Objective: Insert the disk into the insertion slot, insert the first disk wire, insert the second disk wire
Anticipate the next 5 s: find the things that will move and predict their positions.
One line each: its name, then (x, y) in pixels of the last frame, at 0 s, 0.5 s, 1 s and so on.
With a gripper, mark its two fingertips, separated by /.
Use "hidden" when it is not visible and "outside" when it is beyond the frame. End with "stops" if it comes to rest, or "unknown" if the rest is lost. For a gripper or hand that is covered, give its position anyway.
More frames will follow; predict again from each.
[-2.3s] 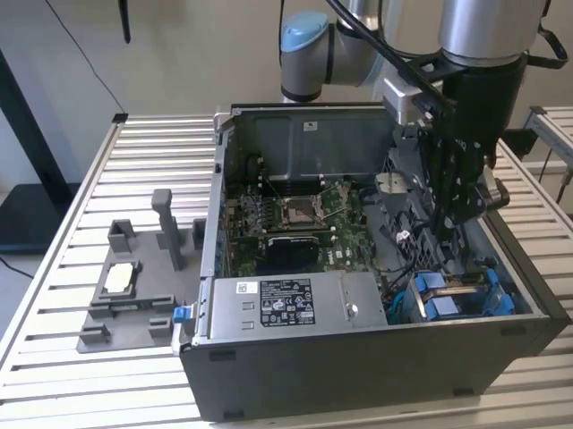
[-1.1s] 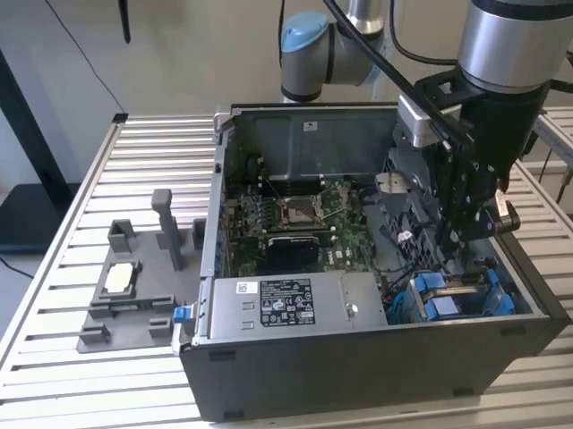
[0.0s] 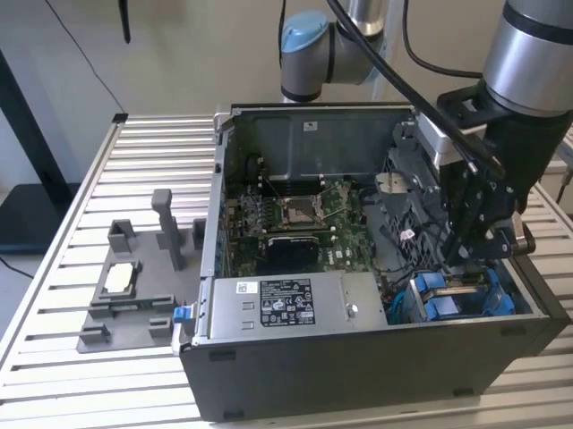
black robot gripper: (452, 265)/(449, 257) (454, 267)/(450, 260) (455, 269)/(452, 262) (457, 270)/(453, 263) (459, 271)/(455, 264) (460, 272)/(457, 265) stops

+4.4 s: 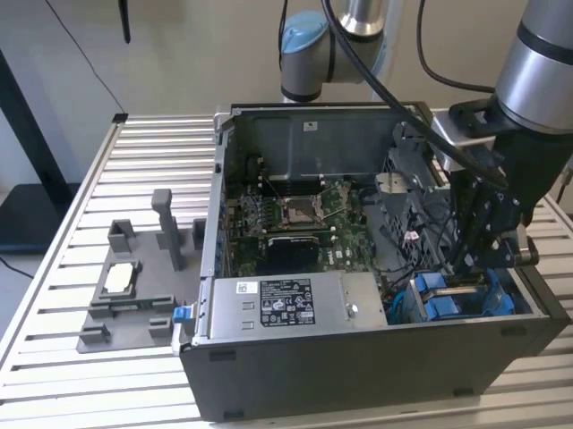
black robot gripper: (459, 274)/(456, 267) (458, 276)/(455, 268) (457, 277)/(454, 269) (456, 277)/(453, 270) (455, 278)/(452, 271) (456, 279)/(452, 270) (458, 279)/(452, 268) (460, 279)/(453, 265) (462, 277)/(455, 261) (465, 267)/(458, 251) (468, 261)/(461, 245)

